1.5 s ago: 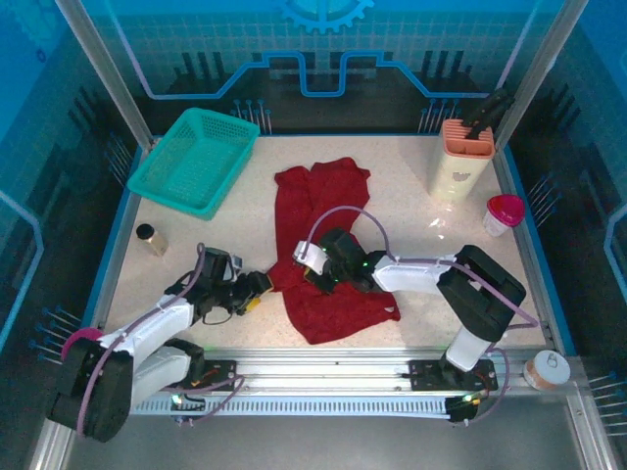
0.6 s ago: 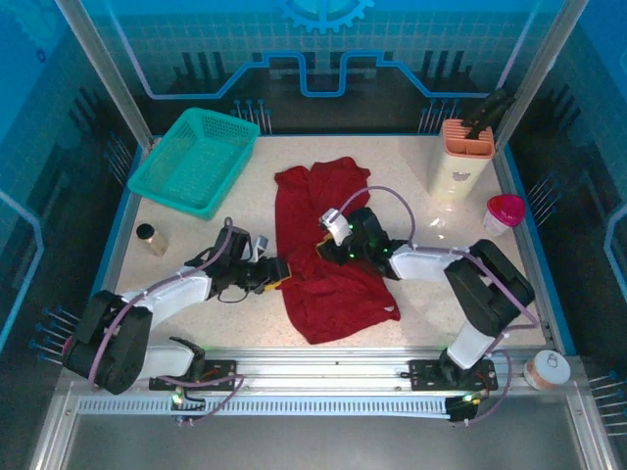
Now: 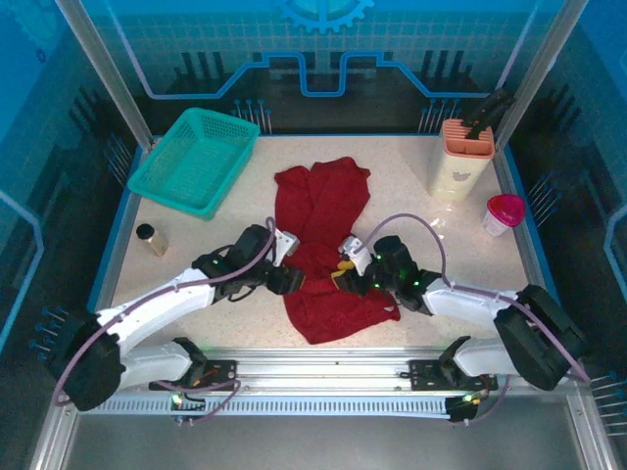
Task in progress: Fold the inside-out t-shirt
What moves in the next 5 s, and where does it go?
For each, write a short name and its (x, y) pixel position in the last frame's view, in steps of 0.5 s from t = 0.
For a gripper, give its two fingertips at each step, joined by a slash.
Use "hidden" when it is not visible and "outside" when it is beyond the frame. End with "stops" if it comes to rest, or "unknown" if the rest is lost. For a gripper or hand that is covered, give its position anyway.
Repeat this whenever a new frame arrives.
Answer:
robot's left gripper: (283, 268)/(300, 277) (287, 255)/(295, 277) (292, 250)/(292, 251) (291, 258)/(291, 258) (293, 261)/(294, 261) (289, 253)/(289, 253) (288, 249)/(288, 249) (256, 228)/(269, 229) (274, 252)/(286, 247) (267, 273)/(280, 264) (264, 279)/(278, 271)
robot's right gripper: (333, 276)/(339, 267) (338, 277)/(345, 266) (317, 294)/(321, 279) (298, 289)/(303, 272) (292, 261)/(294, 260) (324, 265)/(325, 265) (341, 272)/(342, 272) (320, 281)/(330, 270) (323, 286)/(335, 278) (302, 276)/(315, 271) (300, 286)/(301, 286)

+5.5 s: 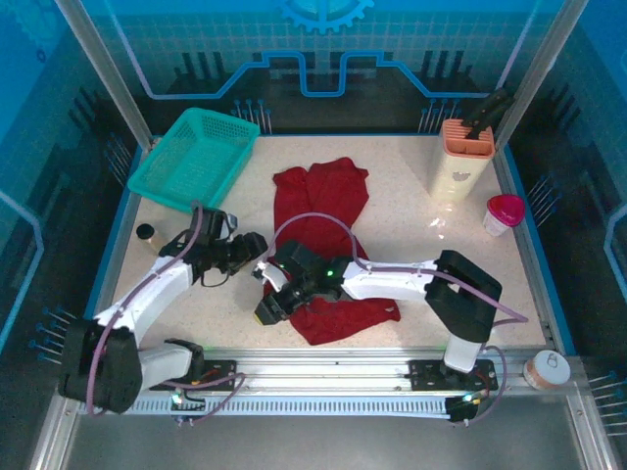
red t-shirt: (325, 252) (324, 255) (324, 255) (324, 255) (324, 254) (324, 254) (324, 247) (326, 235) (328, 223) stops
robot's left gripper: (250, 260)/(266, 249) (257, 277)/(275, 265) (259, 276)/(275, 266) (267, 241)/(282, 235) (270, 253)/(283, 249) (278, 239)/(278, 239) (270, 246)/(270, 246) (247, 169)/(248, 169) (255, 193)/(256, 194) (280, 280)/(281, 282) (275, 279)/(277, 280)
robot's right gripper: (257, 320)/(263, 315) (318, 239)/(330, 236) (328, 227)/(337, 225) (331, 222)/(337, 220) (332, 223)/(339, 221) (312, 189)/(327, 186) (321, 194)/(321, 194) (339, 108)/(340, 108) (386, 144)/(387, 145) (395, 256)/(409, 262) (366, 247)/(383, 248)

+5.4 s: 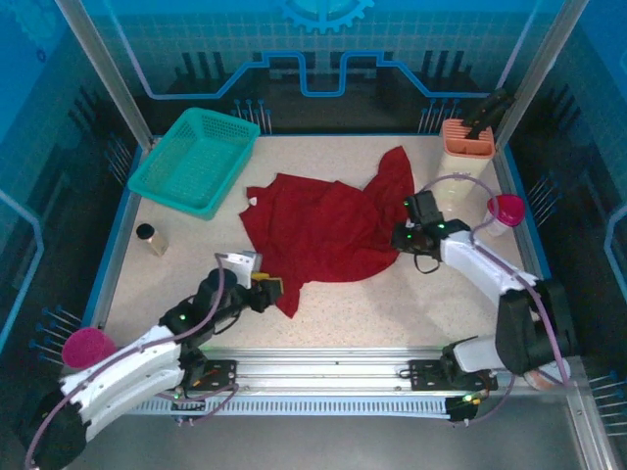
red t-shirt: (326, 226) (326, 226) (326, 226) (320, 228) (316, 232) (315, 233) (313, 233) (312, 232) (312, 231) (313, 226) (314, 219)
robot's left gripper: (268, 277)/(281, 281) (280, 291)/(298, 291) (280, 293)/(281, 293) (251, 277)/(263, 274) (264, 305)/(279, 303) (267, 300)/(267, 300) (253, 296)/(253, 296) (248, 290)/(248, 290) (245, 286)/(246, 286) (242, 285)/(242, 285) (233, 227)/(233, 227)
robot's right gripper: (397, 240)/(405, 242) (402, 250)/(417, 257) (399, 256)/(400, 257) (364, 224)/(364, 224) (372, 209)/(400, 215) (388, 219)/(401, 224) (377, 224)/(390, 224) (381, 237)/(389, 238) (380, 232)/(387, 233) (380, 234)/(380, 234) (423, 186)/(424, 186)

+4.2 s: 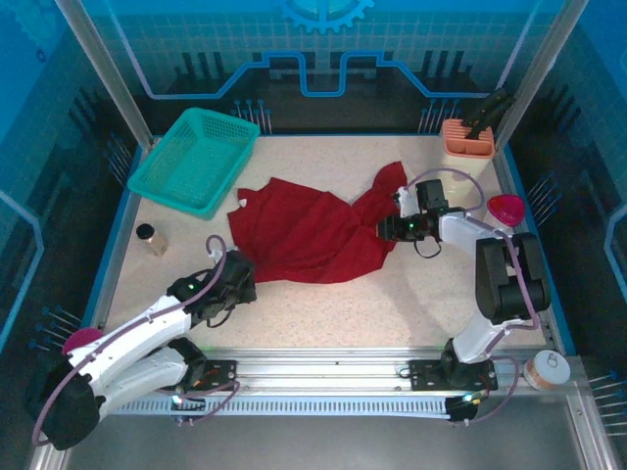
red t-shirt: (312, 230) (314, 223) (318, 214) (329, 209) (332, 218) (342, 238) (347, 258) (309, 281) (301, 285) (311, 274) (326, 262)
robot's left gripper: (244, 285)/(245, 285) (237, 280)/(237, 280) (245, 176)/(245, 176) (245, 146)/(246, 146) (237, 125)/(237, 125) (203, 156)/(203, 156) (239, 111)/(239, 112) (267, 164)/(277, 174) (272, 195)/(290, 193) (268, 227)/(284, 222) (295, 217)/(312, 218)
robot's right gripper: (378, 232)/(387, 233) (386, 228)/(386, 228) (465, 143)/(466, 143) (496, 141)/(497, 141) (450, 112)/(451, 112) (531, 137)/(532, 137) (490, 106)/(491, 106) (417, 181)/(430, 182) (370, 209)/(385, 211) (391, 230)/(392, 230) (408, 235)/(418, 242)

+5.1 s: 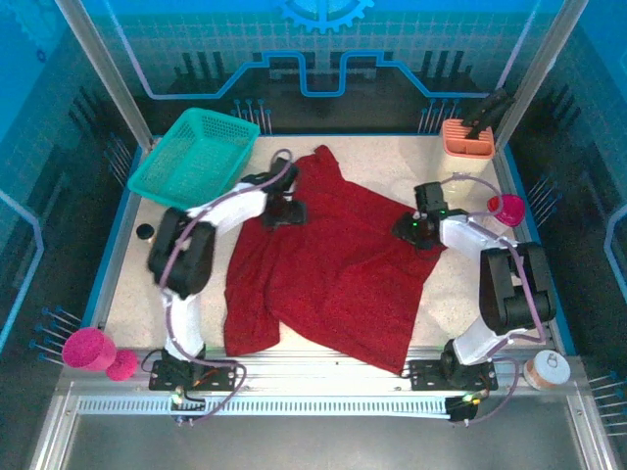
red t-shirt: (329, 259) (329, 259) (319, 266) (312, 264) (319, 263) (327, 261) stops
robot's left gripper: (282, 221)/(301, 220) (260, 238)/(275, 232) (238, 281)/(253, 270) (235, 280)/(251, 270) (254, 265)/(270, 257) (271, 262)/(287, 253) (284, 266)/(301, 251) (234, 270)/(258, 247) (228, 306)/(246, 287) (229, 301)/(229, 300) (218, 293)/(234, 280)
robot's right gripper: (397, 232)/(409, 238) (383, 212)/(392, 217) (366, 189)/(373, 194) (346, 178)/(353, 183) (371, 246)/(382, 255) (389, 236)/(397, 244) (416, 236)/(429, 242) (378, 227)/(391, 224) (281, 364)/(271, 341) (295, 326)/(295, 325) (286, 365)/(281, 342)

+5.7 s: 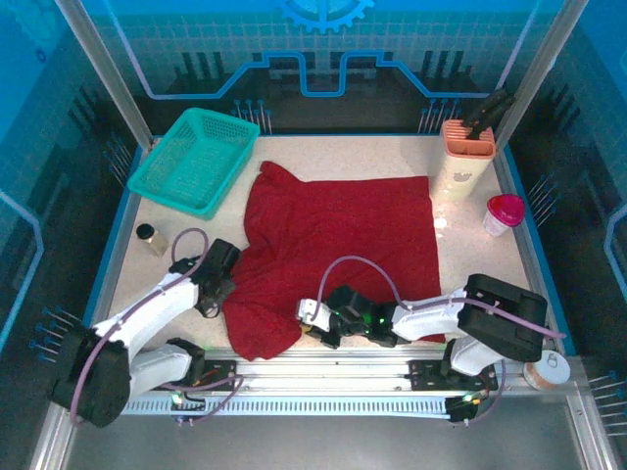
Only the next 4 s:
robot's left gripper: (213, 296)/(214, 296) (200, 307)/(226, 291) (218, 337)/(247, 327) (225, 313)/(249, 295) (221, 327)/(247, 312) (218, 354)/(234, 345) (228, 342)/(228, 342) (217, 324)/(218, 324) (218, 340)/(236, 327)
robot's right gripper: (305, 327)/(305, 326) (295, 328)/(297, 316) (282, 368)/(278, 347) (287, 322)/(287, 321) (289, 324)/(297, 296) (339, 265)/(371, 250) (409, 282)/(438, 302) (418, 305)/(437, 324) (407, 298)/(429, 325)

